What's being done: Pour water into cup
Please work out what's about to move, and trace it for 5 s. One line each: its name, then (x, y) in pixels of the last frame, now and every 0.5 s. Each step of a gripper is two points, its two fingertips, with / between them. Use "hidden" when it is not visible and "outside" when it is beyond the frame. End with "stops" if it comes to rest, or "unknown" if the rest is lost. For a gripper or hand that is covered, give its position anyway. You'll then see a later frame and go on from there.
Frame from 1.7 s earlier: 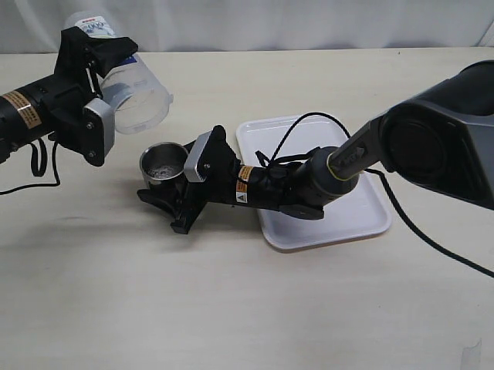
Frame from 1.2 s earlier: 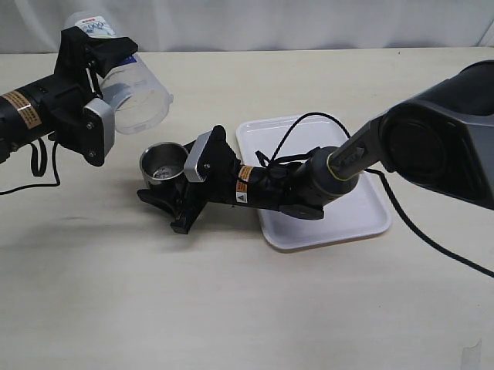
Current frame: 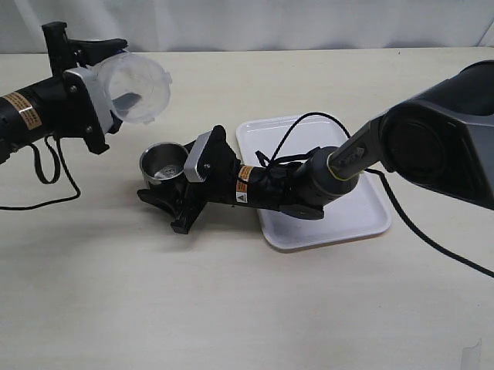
clear plastic container: (125, 84) (122, 72) (118, 57) (117, 53) (105, 51) (70, 45) (33, 67) (32, 79) (34, 79) stops
robot's left gripper: (125, 44)/(138, 94) (118, 48)/(145, 94) (117, 28)/(152, 71) (125, 34)/(158, 78) (108, 22)/(147, 59) (52, 36)/(97, 45) (12, 66)/(56, 64) (18, 74)/(60, 73) (20, 74)/(62, 74) (20, 74)/(63, 74) (20, 83)/(68, 83)

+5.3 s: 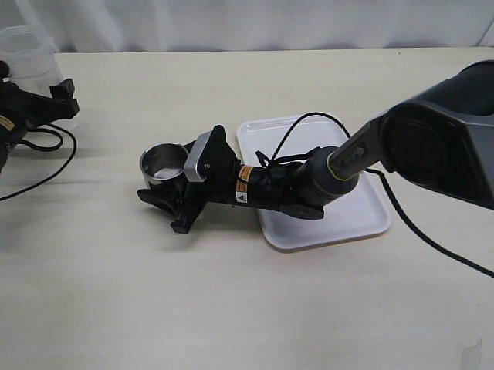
robot's left gripper: (18, 84)/(71, 83) (6, 81)/(69, 81) outside/(51, 74) outside/(59, 70) outside/(27, 56) outside outside outside outside outside outside

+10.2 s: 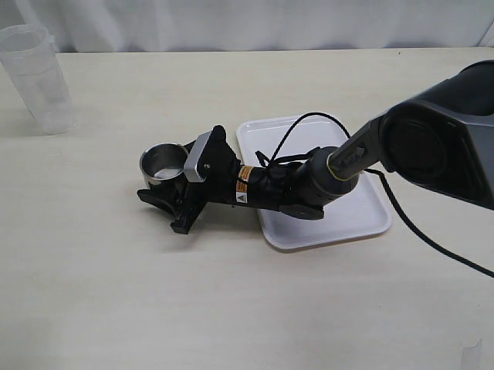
stainless steel cup: (165, 174) (165, 174) (165, 174) (165, 174) (167, 172) (169, 170) (169, 170) (168, 168) (202, 141) (236, 114) (310, 110)
robot's right gripper: (138, 194)/(157, 158) (138, 194)/(157, 158) (138, 194)/(157, 158) (138, 194)/(157, 158) (138, 192)/(158, 156) (140, 186)/(161, 152) (140, 186)/(161, 152) (141, 185)/(161, 149) (143, 171)/(164, 134) (187, 128)/(213, 98) (278, 117)/(306, 94)

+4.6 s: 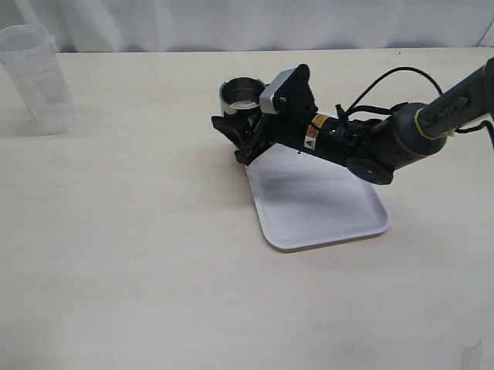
stainless steel cup: (243, 109) (309, 115) (305, 132) stops
robot's right gripper: (212, 118)/(238, 91) (278, 121)/(305, 98) (276, 139)/(301, 115) (269, 144)/(304, 110) (270, 110)/(309, 72) (328, 19)/(392, 1) outside outside outside outside outside

